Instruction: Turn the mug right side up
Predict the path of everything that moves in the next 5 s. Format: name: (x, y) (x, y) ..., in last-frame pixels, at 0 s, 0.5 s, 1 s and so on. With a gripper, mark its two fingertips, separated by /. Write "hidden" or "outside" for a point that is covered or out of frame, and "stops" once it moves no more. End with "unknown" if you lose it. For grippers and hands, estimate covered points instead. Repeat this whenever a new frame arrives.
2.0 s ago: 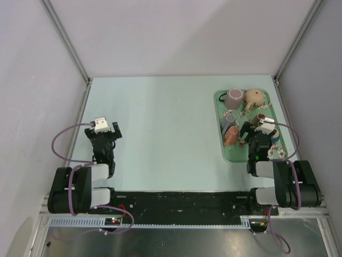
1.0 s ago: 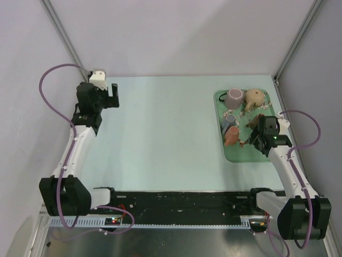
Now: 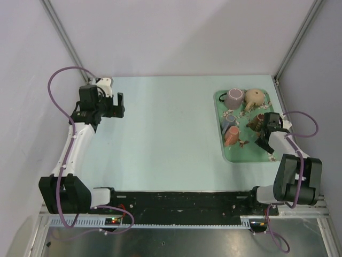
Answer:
dark blue mug: hidden hidden hidden hidden hidden (271, 136) (276, 105) (189, 88) (152, 78) (141, 81) (125, 113)
robot's left gripper: (106, 107)/(124, 109) (107, 108)/(125, 110) (109, 108)/(126, 110) (110, 108)/(127, 111) (110, 108)/(127, 111) (111, 108)/(128, 111) (120, 97)/(134, 101) (150, 83)/(158, 91) (147, 80)/(155, 84) (153, 82)/(153, 82) (128, 119)/(129, 119)
robot's right gripper: (262, 146)/(268, 150) (261, 141)/(269, 148) (260, 132)/(270, 142) (262, 134)/(271, 144) (263, 134)/(271, 142) (264, 141)/(265, 142) (275, 120)/(277, 121) (178, 99)/(179, 99) (152, 95)/(153, 95) (145, 93)/(149, 93) (200, 115)/(218, 121)

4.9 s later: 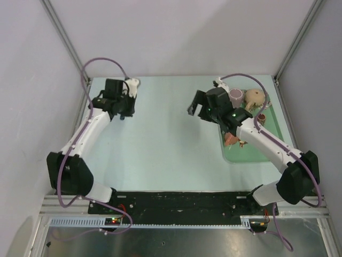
dark blue mug: (125, 110) (126, 127) (128, 130) (128, 127) stops
salmon pink mug: (231, 136) (231, 136) hidden hidden (242, 101) (178, 89) (160, 83) (150, 88) (148, 116) (148, 130) (148, 128)
robot's left gripper: (133, 111)/(133, 111) (130, 134)/(131, 134) (133, 136)/(134, 136) (128, 126)/(135, 131) (127, 102)/(140, 110) (146, 85)/(153, 91) (150, 89)/(155, 91) (152, 91)/(152, 91) (148, 132)/(148, 132) (149, 135)/(150, 136) (145, 124)/(153, 133)
robot's right gripper: (189, 110)/(206, 115) (230, 136)/(246, 144) (229, 139)/(239, 144) (235, 141)/(237, 142) (243, 116)/(245, 117) (175, 98)/(176, 98) (159, 94)/(160, 94) (150, 97)/(158, 97) (209, 122)/(227, 130) (227, 128)/(240, 135) (222, 127)/(235, 134)

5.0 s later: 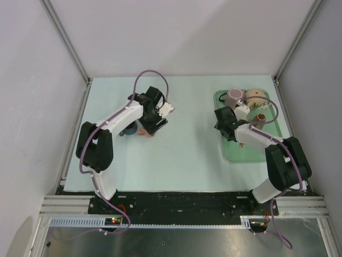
grey-blue mug: hidden hidden (209, 92) (181, 86) (167, 79) (141, 110) (118, 136) (117, 145) stops
robot's left gripper: (145, 126)/(152, 135) (146, 109)/(155, 118) (149, 98)/(161, 107) (163, 85)/(170, 91) (166, 85)/(166, 85) (142, 112)/(143, 113) (115, 145)/(116, 146) (122, 150)/(123, 151) (117, 145)/(126, 151) (112, 134)/(122, 142) (111, 134)/(121, 142)
robot's right gripper: (222, 126)/(235, 133) (230, 132)/(231, 133) (215, 108)/(217, 108) (169, 102)/(170, 102) (158, 93)/(159, 93) (179, 110)/(194, 111) (249, 124)/(264, 134) (251, 126)/(264, 136) (246, 118)/(257, 128) (251, 121)/(261, 129) (255, 128)/(258, 130)

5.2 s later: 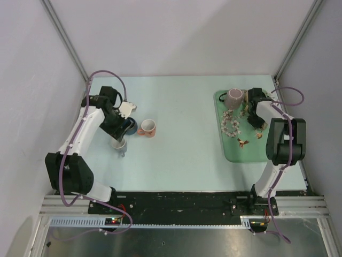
brown striped mug: (260, 122) (228, 84) (167, 86) (150, 95) (141, 118) (137, 143) stops
round tan mug: (255, 99) (255, 99) (255, 99) (255, 99) (255, 99) hidden hidden (260, 94) (273, 82) (209, 64) (174, 69)
robot's left gripper: (110, 133)/(121, 141) (126, 91)/(138, 97) (149, 87)/(156, 88) (156, 89)/(156, 89) (147, 127)/(148, 128) (140, 148)/(140, 148) (135, 145)/(141, 153) (134, 136)/(142, 144) (143, 102)/(156, 114) (160, 88)/(169, 100) (165, 79)/(173, 87)
robot's right gripper: (257, 127)/(257, 128) (223, 93)/(224, 93) (159, 99)/(159, 99) (146, 97)/(151, 99) (207, 98)/(225, 104) (245, 107)/(259, 115) (243, 107)/(255, 113) (255, 109)/(256, 110) (266, 97)/(269, 99) (196, 86)/(197, 87) (173, 90)/(174, 90)

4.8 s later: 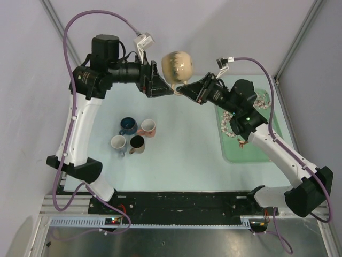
round tan mug: (177, 69) (168, 70) (161, 109) (158, 142) (158, 146) stops
mauve mug with black handle: hidden hidden hidden (233, 99) (233, 99) (233, 99) (239, 100) hidden hidden hidden (220, 73)
robot's left gripper: (165, 82)/(173, 91) (169, 80)/(170, 81) (161, 109)/(161, 109) (161, 155)/(161, 156) (154, 154)/(155, 162) (158, 129)/(163, 143) (150, 128)/(156, 141) (150, 129)/(156, 142) (150, 129)/(156, 142) (149, 128)/(155, 141) (150, 112)/(160, 125)
robot's right gripper: (178, 88)/(179, 88) (167, 91)/(167, 91) (178, 101)/(190, 106) (220, 108)/(237, 115) (217, 101)/(233, 104) (207, 93)/(222, 86) (216, 110)/(228, 102) (223, 127)/(237, 120) (234, 105)/(248, 114) (244, 109)/(246, 111) (240, 105)/(242, 106)

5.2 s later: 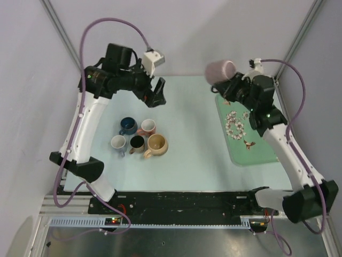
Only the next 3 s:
mauve mug with black handle: (220, 73) (177, 79) (166, 82) (176, 116) (183, 136) stops
robot's left gripper: (153, 89)/(166, 102) (168, 77)/(176, 84) (171, 91)/(171, 91) (183, 135)/(184, 136) (182, 141)/(183, 148) (177, 98)/(188, 113) (81, 122)/(103, 122)
robot's right gripper: (215, 86)/(217, 86) (172, 92)/(173, 92) (168, 98)/(176, 100) (231, 123)/(247, 133) (238, 127)/(255, 136) (237, 123)/(254, 131) (235, 118)/(253, 124)

